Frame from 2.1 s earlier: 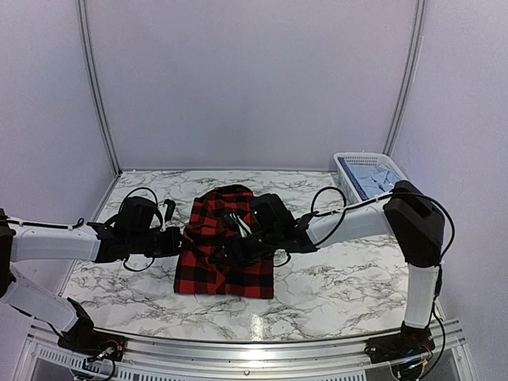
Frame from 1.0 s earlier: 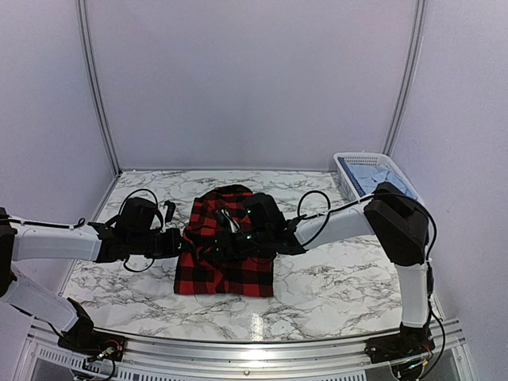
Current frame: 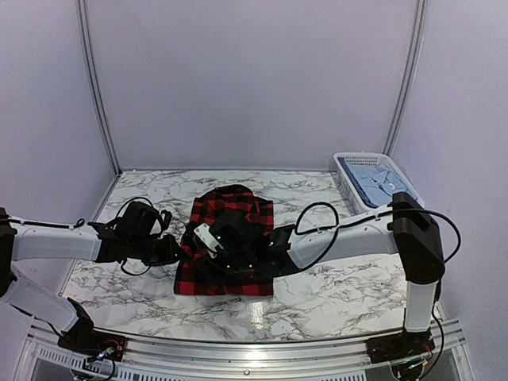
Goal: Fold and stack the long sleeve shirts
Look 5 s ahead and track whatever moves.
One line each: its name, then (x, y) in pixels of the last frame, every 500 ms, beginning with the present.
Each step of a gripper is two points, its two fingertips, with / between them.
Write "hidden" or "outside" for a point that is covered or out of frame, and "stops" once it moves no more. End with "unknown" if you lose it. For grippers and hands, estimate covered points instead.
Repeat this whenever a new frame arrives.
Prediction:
robot's left gripper: (182, 255)/(185, 254) (181, 249)/(186, 247) (197, 254)/(206, 251) (199, 262)/(208, 260) (200, 266)/(201, 266) (199, 269)/(199, 269) (199, 269)/(199, 269) (199, 269)/(199, 269) (193, 245)/(197, 244) (188, 246)/(192, 245) (191, 251)/(194, 250)
robot's right gripper: (199, 266)/(199, 266) (200, 276)/(207, 269) (206, 283)/(216, 273) (201, 279)/(211, 269) (205, 269)/(217, 259) (216, 260)/(225, 254) (213, 261)/(220, 256) (212, 261)/(212, 261) (217, 240)/(217, 240) (220, 213)/(223, 210) (227, 234)/(240, 226)

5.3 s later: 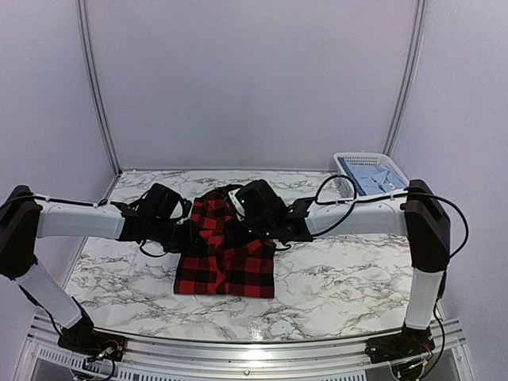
robot's left gripper: (201, 245)/(205, 244) (214, 253)/(218, 252) (213, 245)/(219, 242) (206, 228)/(213, 225) (207, 227)/(213, 225) (206, 228)/(213, 226) (206, 228)/(213, 226) (205, 227)/(212, 225) (197, 211)/(204, 208) (209, 213)/(212, 212) (198, 199)/(209, 195)
robot's right gripper: (225, 231)/(238, 226) (242, 233)/(254, 229) (259, 234)/(275, 231) (261, 236)/(275, 233) (259, 231)/(270, 229) (267, 229)/(267, 229) (270, 226)/(270, 226) (265, 224)/(277, 223) (252, 224)/(263, 222) (250, 222)/(259, 220) (247, 216)/(259, 213)

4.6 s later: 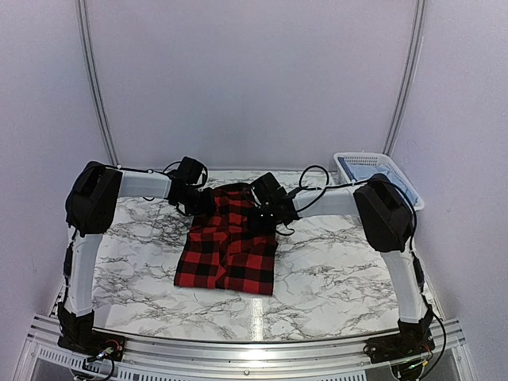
robot's left gripper: (211, 210)/(215, 208) (191, 197)/(203, 193) (173, 253)/(184, 250) (170, 267)/(181, 263) (170, 267)/(181, 263) (170, 267)/(181, 263) (171, 268)/(183, 264) (172, 268)/(183, 264) (172, 270)/(183, 266) (171, 278)/(183, 274) (170, 284)/(180, 281)
robot's right gripper: (250, 222)/(258, 220) (250, 213)/(264, 211) (249, 252)/(263, 249) (232, 237)/(242, 234) (230, 245)/(244, 241) (231, 244)/(242, 241) (234, 237)/(239, 236) (232, 232)/(235, 231) (223, 226)/(241, 223) (257, 258)/(273, 256) (266, 285)/(278, 285)

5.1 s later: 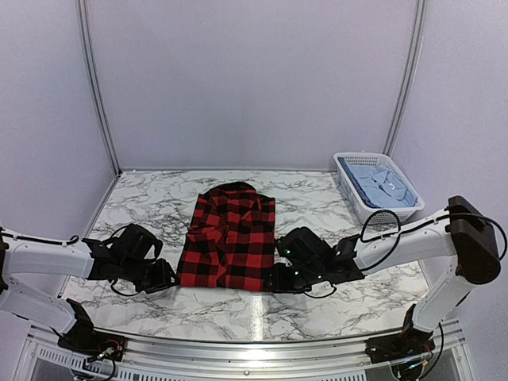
red and black plaid shirt: (229, 240) (229, 240) (229, 241) (227, 242) (227, 232) (229, 218) (234, 234) (236, 245) (234, 240) stops
robot's left gripper: (170, 285)/(180, 282) (175, 284)/(183, 281) (180, 282)/(182, 281) (179, 280)/(179, 280) (185, 215)/(185, 215) (197, 200)/(197, 200) (204, 232)/(204, 232) (194, 218)/(194, 218) (180, 211)/(196, 202) (198, 233)/(207, 230) (202, 245)/(211, 243)
robot's right gripper: (264, 285)/(276, 285) (264, 292)/(275, 293) (263, 289)/(271, 290) (268, 287)/(268, 287) (260, 213)/(260, 213) (264, 194)/(264, 194) (284, 227)/(284, 227) (280, 214)/(280, 214) (276, 210)/(289, 212) (262, 251)/(271, 251) (274, 269)/(282, 269)

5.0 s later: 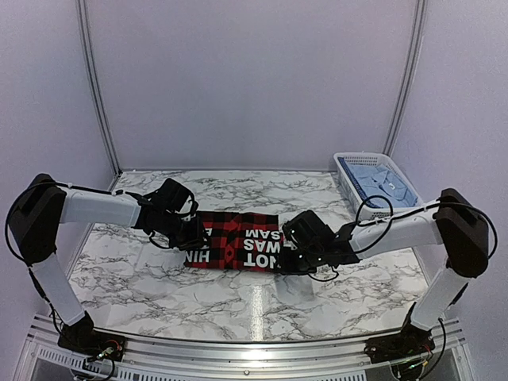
red and black plaid shirt: (234, 241) (234, 241) (235, 242) (238, 244) (240, 244) (241, 245) (244, 245) (245, 245) (242, 244) (224, 239) (206, 235)
robot's left gripper: (202, 245)/(211, 243) (200, 247)/(209, 244) (196, 244)/(204, 241) (190, 241)/(200, 237) (190, 244)/(201, 240) (190, 245)/(202, 241) (193, 250)/(206, 245) (201, 249)/(212, 246) (201, 249)/(216, 246) (213, 248)/(215, 247) (182, 237)/(183, 237)
robot's right gripper: (274, 266)/(282, 267) (244, 221)/(252, 220) (257, 255)/(265, 254) (264, 249)/(274, 249) (278, 235)/(290, 236) (279, 245)/(287, 246) (285, 249)/(286, 249) (285, 245)/(295, 246) (287, 250)/(293, 250) (287, 249)/(292, 249) (276, 244)/(291, 245)

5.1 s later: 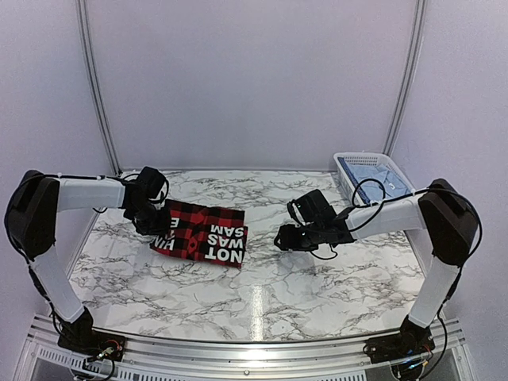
red and black plaid shirt: (201, 233) (211, 223) (222, 213) (232, 214) (243, 218) (250, 221) (250, 223) (249, 229) (247, 234) stops
robot's left gripper: (166, 232)/(167, 232) (153, 186)/(153, 186) (219, 189)/(219, 189) (271, 212)/(296, 211) (213, 181)/(235, 178) (216, 210)/(237, 209) (223, 218)/(239, 218) (219, 218)/(222, 218) (201, 213)/(228, 215) (189, 224)/(210, 221) (195, 223)/(210, 219)
robot's right gripper: (275, 242)/(291, 243) (274, 241)/(289, 242) (278, 239)/(293, 238) (297, 238)/(313, 239) (283, 232)/(299, 233) (278, 232)/(295, 233) (275, 230)/(289, 230) (262, 219)/(262, 219) (277, 231)/(282, 230) (284, 224)/(299, 223) (284, 224)/(296, 223)

